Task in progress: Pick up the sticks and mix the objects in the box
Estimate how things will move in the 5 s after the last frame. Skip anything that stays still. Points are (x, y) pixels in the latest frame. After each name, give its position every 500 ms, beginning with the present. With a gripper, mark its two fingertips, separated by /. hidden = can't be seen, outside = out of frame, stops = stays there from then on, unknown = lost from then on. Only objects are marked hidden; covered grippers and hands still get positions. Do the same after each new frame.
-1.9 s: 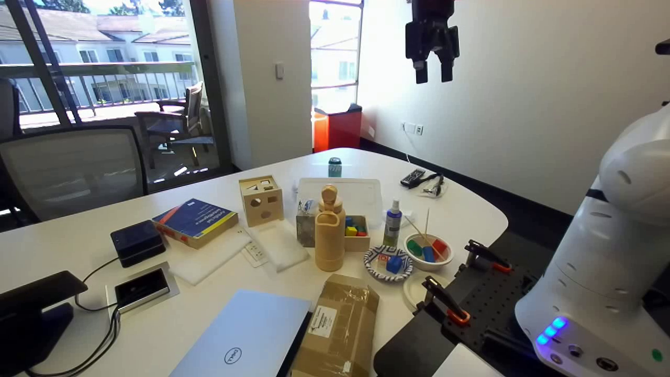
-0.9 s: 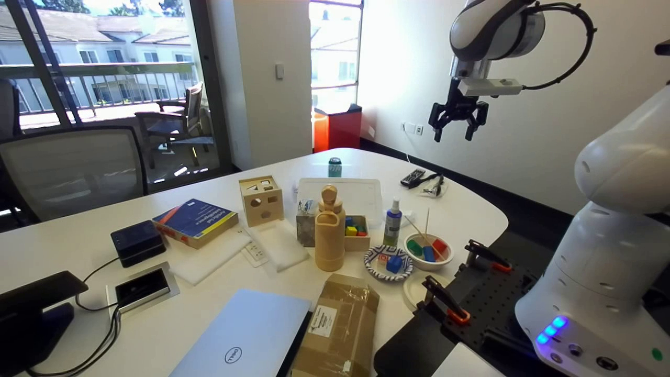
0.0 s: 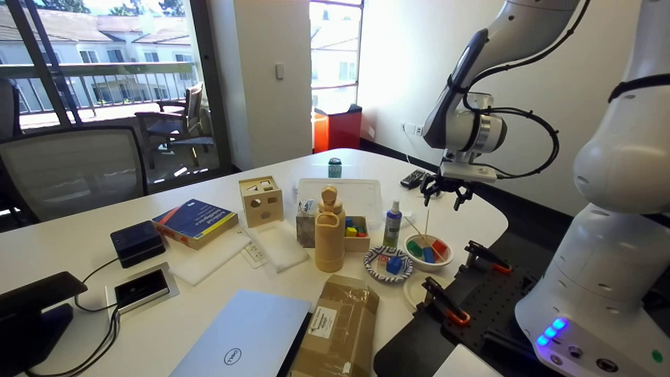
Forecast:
wooden stick: (418, 231) (418, 231) (418, 231) (418, 231) (418, 231) (421, 230) (423, 228) (424, 224) (426, 205) (415, 178) (381, 147)
wooden stick: (426, 228) (426, 228) (426, 228) (426, 228) (426, 228) (424, 230) (423, 229) (423, 225) (424, 206) (413, 180) (379, 150)
gripper: (455, 208)/(427, 205) (444, 217)/(418, 214) (437, 222)/(413, 220) (433, 225)/(409, 224) (433, 228)/(410, 227) (428, 230)/(413, 230) (422, 229)/(420, 229) (422, 224)/(420, 224) (422, 202)/(420, 202) (423, 157)/(421, 156) (382, 118)/(380, 117)

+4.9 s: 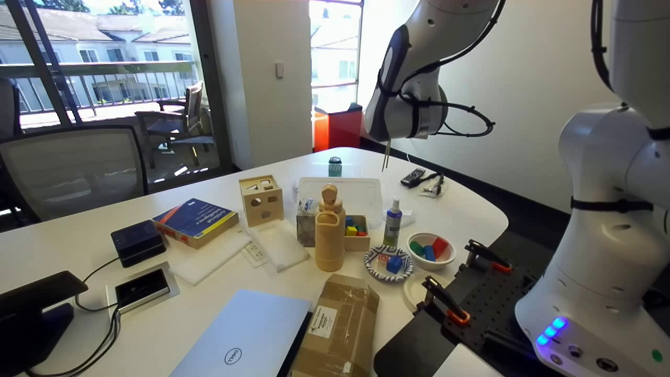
wooden stick: (387, 148) (365, 148) (368, 187) (364, 195) (356, 198) (354, 192) (353, 193) (354, 197) (354, 203) (351, 207) (354, 210)
wooden stick: (385, 151) (362, 151) (366, 191) (362, 198) (355, 201) (353, 196) (351, 196) (352, 201) (351, 206) (350, 209) (353, 212)
gripper: (392, 125)/(391, 125) (371, 125)/(369, 125) (376, 160)/(374, 160) (364, 173)/(362, 173) (355, 175)/(354, 175) (354, 171)/(352, 171) (349, 165)/(347, 165) (354, 171)/(352, 171) (351, 179)/(349, 179) (350, 183)/(348, 183) (353, 187)/(351, 187)

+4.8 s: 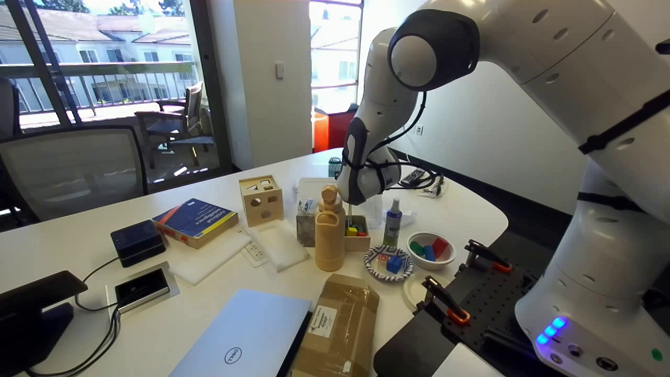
wooden stick: (351, 209) (359, 210) (356, 211) (358, 213) (366, 214) (366, 215) (372, 214) stops
wooden stick: (350, 212) (358, 212) (356, 213) (358, 215) (364, 216) (365, 217) (371, 217) stops
wooden box of colored blocks: (352, 232) (358, 235) (360, 236) (361, 235) (364, 234) (365, 234) (372, 233) (375, 232) stops
gripper: (350, 184)/(348, 184) (360, 190)/(358, 190) (359, 186)/(357, 186) (361, 190)/(360, 190) (373, 187)/(371, 187) (372, 189)/(370, 189) (379, 194)/(378, 194) (375, 193)/(374, 192) (374, 197)/(373, 197) (383, 192)/(381, 192) (385, 194)/(383, 194)

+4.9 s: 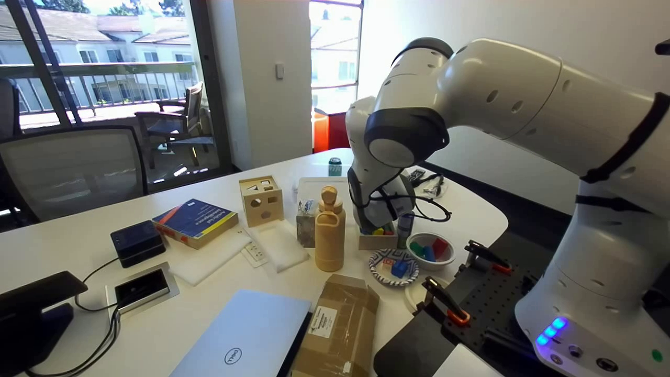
wooden stick: (377, 219) (375, 211) (398, 194) (422, 178) (425, 190) (427, 203) (429, 207) (430, 206) (430, 206) (434, 207) (441, 218)
wooden stick: (376, 221) (374, 213) (397, 195) (421, 179) (424, 192) (426, 204) (428, 208) (429, 208) (430, 207) (433, 208) (440, 219)
gripper: (384, 194)/(383, 194) (381, 186)/(379, 186) (386, 171)/(385, 171) (425, 172)/(423, 171) (442, 174)/(440, 174) (433, 197)/(431, 197) (431, 206)/(430, 206) (433, 209)/(431, 209) (431, 208)/(430, 208) (436, 208)/(434, 208) (444, 215)/(443, 215)

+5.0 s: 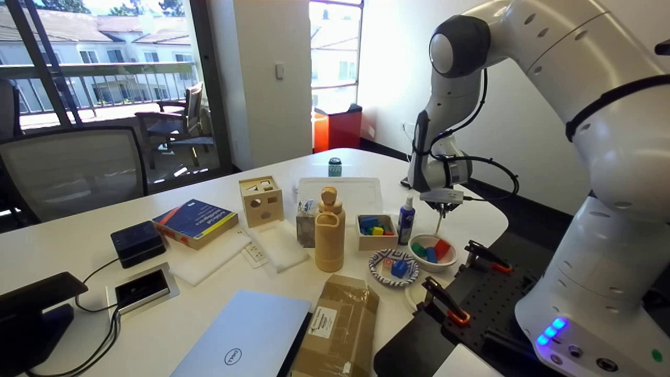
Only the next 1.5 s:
wooden stick: (441, 218) (439, 226) (434, 231) (434, 231)
wooden stick: (440, 219) (438, 227) (438, 234) (438, 234)

